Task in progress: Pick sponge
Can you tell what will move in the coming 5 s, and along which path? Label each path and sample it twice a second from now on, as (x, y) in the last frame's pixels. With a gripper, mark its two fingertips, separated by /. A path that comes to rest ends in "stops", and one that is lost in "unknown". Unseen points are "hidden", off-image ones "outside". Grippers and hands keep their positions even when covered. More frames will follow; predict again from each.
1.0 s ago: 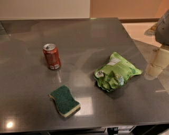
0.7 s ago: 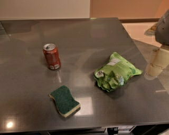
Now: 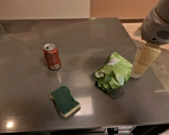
green and yellow sponge: (65, 102) (65, 102) (65, 102) (65, 102) (65, 102) (65, 102) (65, 102) (65, 101) (64, 101) (64, 94) (62, 84)
robot gripper with beige fingers: (135, 76)/(135, 34) (112, 82)/(116, 44) (93, 93)/(98, 56) (77, 102)/(83, 66) (66, 110)/(72, 75) (58, 117)/(65, 82) (55, 121)/(63, 86) (57, 116)/(64, 89) (58, 112)/(64, 91) (58, 104)/(64, 83) (55, 95)/(62, 73)

